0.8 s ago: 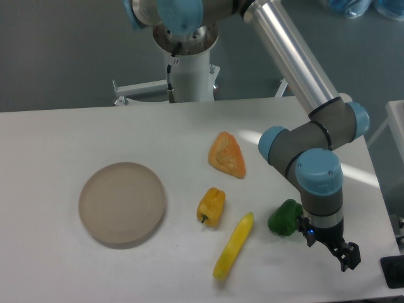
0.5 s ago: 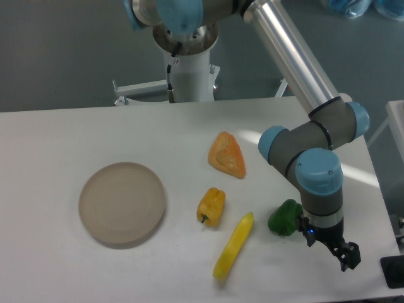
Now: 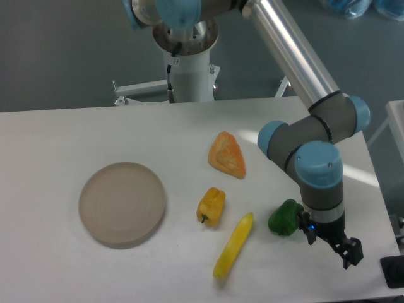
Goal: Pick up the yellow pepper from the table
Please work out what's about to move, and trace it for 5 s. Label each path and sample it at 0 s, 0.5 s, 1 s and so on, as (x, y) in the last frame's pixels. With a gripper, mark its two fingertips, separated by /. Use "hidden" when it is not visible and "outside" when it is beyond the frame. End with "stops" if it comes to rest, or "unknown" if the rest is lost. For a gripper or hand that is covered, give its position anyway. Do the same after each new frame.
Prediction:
yellow bell pepper: (211, 207) (211, 207) (211, 207) (211, 207) (211, 207) (211, 207) (206, 207) (207, 208) (239, 210) (272, 211) (284, 208)
gripper: (346, 266)/(313, 243) (340, 230)/(305, 211) (292, 184)/(258, 168) (252, 187)/(220, 174) (234, 197)/(203, 185) (227, 205)/(197, 192) (220, 207)/(200, 198) (218, 207)/(203, 200) (243, 211)/(227, 204) (286, 212)/(270, 202) (298, 209)/(281, 199)

